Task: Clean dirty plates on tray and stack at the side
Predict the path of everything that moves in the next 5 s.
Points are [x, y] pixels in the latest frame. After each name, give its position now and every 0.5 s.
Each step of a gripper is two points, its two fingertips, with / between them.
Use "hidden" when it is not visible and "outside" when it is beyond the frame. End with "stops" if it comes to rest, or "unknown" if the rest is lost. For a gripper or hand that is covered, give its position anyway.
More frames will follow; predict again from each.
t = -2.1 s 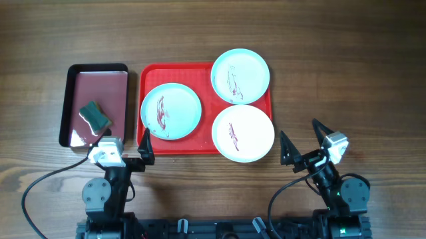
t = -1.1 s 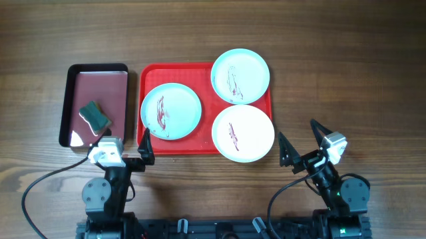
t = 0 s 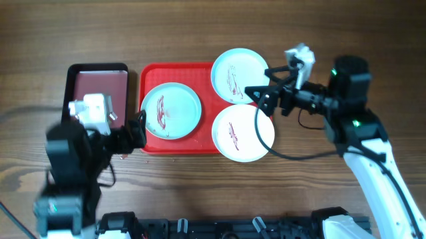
green sponge: hidden [95, 117] [95, 117] [96, 117] [98, 117] [108, 113] [136, 107] [160, 113] [166, 111] [176, 120] [172, 123]
robot's left gripper: [106, 111]/[143, 110] [122, 93]/[154, 86] [76, 109]/[105, 88] [74, 124]/[101, 101] [90, 120]/[109, 105] [103, 115]/[103, 115] [153, 94]/[153, 94] [167, 102]/[167, 102] [164, 109]/[164, 109] [160, 107]/[160, 107] [178, 102]/[178, 102]
robot's right gripper: [244, 86]/[263, 70] [212, 82]/[233, 67] [200, 94]/[208, 93] [194, 104]/[197, 103] stops

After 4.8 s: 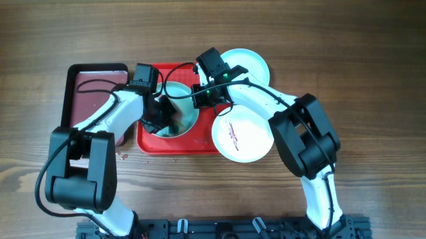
green sponge: [172, 125] [171, 120] [170, 107] [168, 100] [164, 124] [162, 119] [168, 110] [176, 118] [164, 108] [175, 113] [141, 97]
robot's left gripper: [174, 122]/[174, 122] [168, 100]/[168, 99] [168, 104]/[168, 104] [165, 97]/[165, 97] [170, 117]/[170, 117] [160, 92]/[160, 92] [186, 107]/[186, 107] [169, 116]/[169, 116] [163, 94]/[163, 94] [180, 115]/[181, 115] [128, 74]/[128, 74]
robot's right gripper: [195, 103]/[195, 103] [195, 103]/[195, 103] [196, 103]/[196, 103] [196, 102]/[196, 102] [196, 98]/[196, 98] [197, 103]/[197, 103] [196, 105]/[196, 105] [196, 105]/[196, 105] [196, 105]/[196, 105] [196, 106]/[196, 106] [199, 111]/[199, 111]

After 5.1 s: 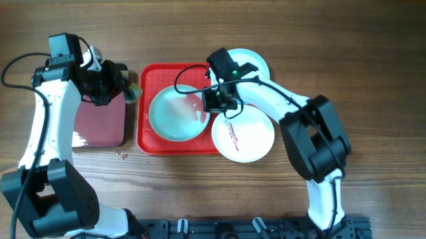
green sponge: [132, 92] [123, 95] [125, 96] [136, 98] hidden [132, 101] [133, 100] [134, 99] [134, 99] [152, 101] [158, 103]
light blue plate: [179, 113] [187, 95] [186, 86] [187, 82] [193, 66] [207, 65] [246, 61] [273, 76] [300, 91] [310, 97] [310, 97]
robot's left gripper: [128, 83]/[128, 83] [111, 85]/[111, 85] [123, 86]/[123, 86] [138, 88]/[138, 88] [137, 89]/[137, 89] [129, 90]/[129, 90] [130, 90]/[130, 90] [130, 89]/[130, 89] [130, 88]/[130, 88] [156, 91]/[156, 91] [158, 93]/[158, 93]
robot's right gripper: [206, 110]/[207, 110] [214, 84]/[214, 84] [207, 75]/[208, 75] [199, 79]/[199, 79] [203, 59]/[203, 59] [218, 63]/[218, 63] [316, 56]/[317, 56] [346, 111]/[346, 112] [323, 90]/[333, 95] [269, 133]/[278, 135] [272, 135]/[273, 135]

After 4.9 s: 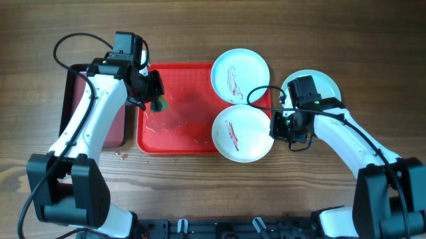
green sponge: [158, 104] [158, 102] [158, 102] [158, 102] [166, 111] [185, 124] [176, 125] [169, 123] [182, 125] [179, 130] [180, 123]
white plate: [243, 133] [217, 134] [194, 122] [188, 121] [187, 117] [187, 117] [186, 116] [183, 120] [182, 119] [178, 121] [176, 123]
robot's left gripper: [158, 93]/[158, 93] [158, 92]/[158, 91] [158, 92]/[158, 92] [158, 92]/[158, 92] [165, 106]/[165, 106] [193, 118]/[193, 118] [167, 121]/[167, 121] [184, 98]/[184, 98] [191, 125]/[191, 125] [173, 120]/[173, 120] [184, 118]/[184, 119]
robot's right gripper: [271, 135]/[274, 136] [248, 132]/[248, 132] [215, 122]/[223, 124] [214, 115]/[216, 115] [215, 118]/[215, 118] [214, 118]/[214, 118] [214, 118]/[214, 118] [213, 118]/[213, 118] [210, 114]/[210, 114] [202, 117]/[203, 117] [202, 117]/[203, 117]

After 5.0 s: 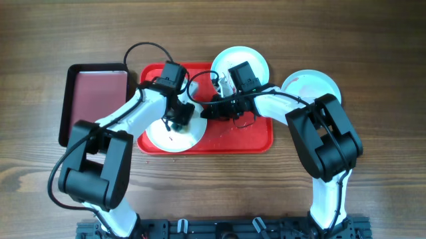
green sponge: [180, 123] [176, 119] [193, 129] hidden [194, 136] [175, 127] [183, 117] [168, 126] [150, 99] stops
white plate: [176, 123] [180, 123] [186, 123] [187, 121] [187, 119] [186, 120] [187, 121] [187, 122] [190, 123] [206, 107] [217, 80]
robot's left gripper: [184, 118]/[184, 119] [174, 114]/[174, 114] [196, 126]/[196, 126] [165, 130]/[165, 130] [197, 129]/[198, 129] [170, 111]/[170, 111] [197, 121]/[198, 121] [166, 123]/[166, 123] [146, 89]/[146, 89] stops
robot's right gripper: [202, 117]/[203, 117] [208, 118]/[208, 119] [215, 114]/[215, 114] [215, 114]/[215, 114] [215, 114]/[215, 114] [215, 114]/[215, 114] [214, 114]/[215, 114] [214, 115]/[214, 115] [218, 122]/[218, 122] [235, 99]/[235, 99] [236, 77]/[237, 77]

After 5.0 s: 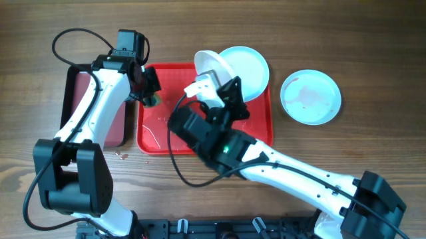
green sponge: [152, 100] [152, 100] [152, 100] [152, 100] [152, 99] [152, 99] [152, 98] [152, 97] [159, 98] [175, 101] [199, 117]
white plate: [217, 80] [215, 86] [214, 112] [313, 78] [312, 87] [311, 96] stops
light blue plate: [240, 74] [240, 74] [240, 74] [240, 74] [240, 74] [240, 74] [215, 110] [210, 108] [206, 106] [204, 104] [202, 105]
robot's left gripper: [149, 90]/[150, 90] [149, 90]/[150, 90] [149, 90]/[150, 90] [150, 89]/[150, 89] [150, 88]/[150, 88] [150, 88]/[151, 88] [150, 88]/[151, 87] [151, 87]/[151, 87] [151, 87]/[151, 87] [165, 89]/[165, 89] [202, 109]/[202, 109]
robot's right gripper: [236, 77]/[237, 77] [235, 75]/[236, 74] [226, 92]/[227, 92] [352, 96]/[353, 96] [325, 102]/[338, 110] [259, 89]/[265, 91] [237, 116]/[246, 117] [226, 95]/[236, 90] [229, 109]/[240, 111] [231, 107]/[231, 107] [229, 108]/[230, 108]

